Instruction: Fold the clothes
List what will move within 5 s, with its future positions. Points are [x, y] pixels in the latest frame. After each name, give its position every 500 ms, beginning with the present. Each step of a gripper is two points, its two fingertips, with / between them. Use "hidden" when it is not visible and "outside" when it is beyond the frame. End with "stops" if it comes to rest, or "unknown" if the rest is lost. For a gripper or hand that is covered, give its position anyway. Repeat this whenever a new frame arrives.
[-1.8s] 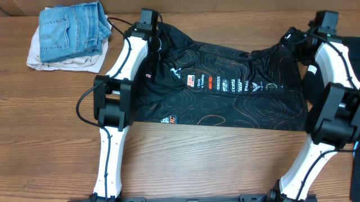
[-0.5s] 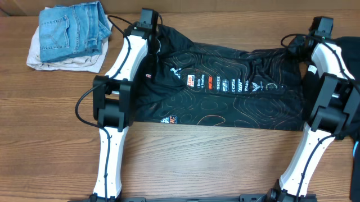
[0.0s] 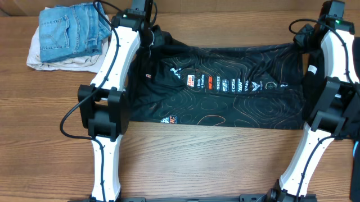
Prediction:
black patterned jersey: [214, 85] [214, 90] [214, 95] [212, 96] stops
robot's left gripper: [155, 46]/[156, 46] [145, 63]/[145, 63] [139, 76]/[139, 76] [132, 82]/[135, 81] [126, 83]/[138, 80] [130, 90]/[152, 85] [135, 87]/[152, 80] [133, 84]/[144, 78] [135, 82]/[145, 77] [140, 81]/[140, 81] [134, 80]/[134, 80]
robot's right gripper: [301, 45]/[301, 45] [306, 61]/[306, 61] [308, 70]/[308, 70] [308, 82]/[309, 82] [301, 79]/[319, 91] [296, 77]/[320, 92] [293, 74]/[317, 89] [293, 74]/[317, 88] stops

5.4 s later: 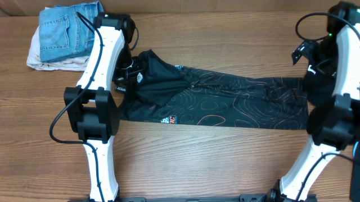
robot's left gripper: [130, 87]/[131, 87] [128, 81]/[128, 81] [133, 99]/[133, 99] [126, 107]/[131, 106] [122, 107]/[132, 106] [122, 106]/[133, 105] [122, 105]/[133, 103] stops
robot's right gripper: [295, 65]/[319, 82] [301, 65]/[327, 85] [292, 80]/[317, 98] [291, 78]/[316, 96] [281, 76]/[300, 93] [288, 80]/[299, 93] [297, 87]/[306, 99] [295, 88]/[303, 100] [297, 91]/[300, 95] [308, 94]/[308, 94] [309, 107]/[309, 107]

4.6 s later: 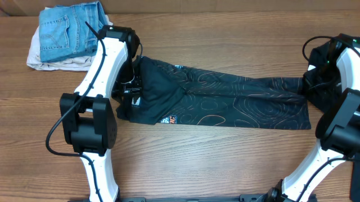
robot's left gripper: [122, 104]/[133, 102] [122, 103]/[134, 102] [121, 103]/[134, 102] [158, 91]/[169, 89] [176, 92]/[176, 92] [166, 101]/[167, 101] [137, 106]/[138, 106] [121, 100]/[121, 100] [171, 74]/[171, 74] [199, 72]/[200, 72] [191, 87]/[191, 87]
robot's right gripper: [308, 96]/[308, 96] [310, 109]/[311, 109] [311, 106]/[320, 113] [282, 91]/[294, 100] [261, 87]/[264, 89] [263, 89]/[264, 89] [263, 93]/[264, 94] [263, 92]/[265, 93] stops

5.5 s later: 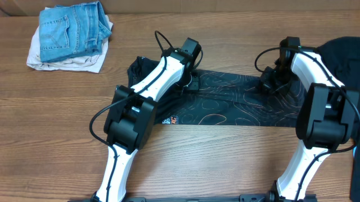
black patterned jersey: [210, 97] [208, 101] [206, 102] [203, 103] [203, 103] [203, 103] [200, 102] [196, 101] [190, 101] [181, 101] [174, 101]
robot's left gripper: [188, 90]/[189, 90] [183, 99]/[184, 99] [162, 100]/[162, 100] [128, 91]/[129, 91] [138, 88]/[138, 88] [148, 103]/[149, 103] [143, 107]/[145, 106] [137, 107]/[138, 106] [124, 107]/[125, 107] [109, 107]/[111, 107] [103, 95]/[124, 85]
robot's right gripper: [262, 91]/[264, 93] [262, 92]/[264, 93] [261, 92]/[263, 93] [264, 89]/[267, 90] [281, 75]/[284, 76] [286, 90]/[287, 90] [285, 92]/[285, 92] [282, 93]/[282, 93] [270, 85]/[271, 85] [274, 86]/[275, 87] [269, 73]/[292, 82]

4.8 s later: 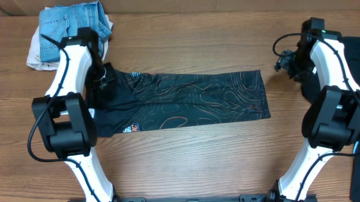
black patterned jersey: [174, 101] [172, 101] [172, 101] [172, 101] [173, 101] [175, 101] [177, 101] [186, 100] [185, 99] [180, 100] [177, 100]
robot's left gripper: [104, 93]/[116, 87] [109, 90]/[128, 80] [98, 75]/[122, 66] [91, 85]/[117, 75] [88, 88]/[118, 76] stops
robot's right gripper: [275, 71]/[294, 81] [261, 78]/[283, 85] [265, 84]/[288, 91] [258, 92]/[279, 99] [250, 97]/[267, 105] [251, 102]/[256, 105] [259, 101]/[259, 101] [281, 89]/[281, 89] [254, 89]/[254, 89] [236, 97]/[236, 97] [222, 102]/[222, 102]

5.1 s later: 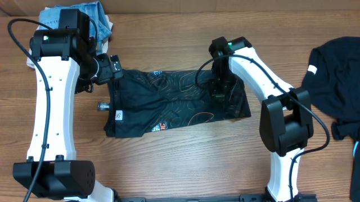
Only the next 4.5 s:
robot's right gripper: [220, 103]/[220, 103] [205, 106]/[213, 105] [215, 95]/[227, 95] [219, 87]/[231, 87] [216, 85]/[216, 85] [206, 79]/[218, 80] [248, 75]/[263, 80] [237, 93]/[250, 96] [238, 101]/[238, 101] [244, 95]/[244, 95]

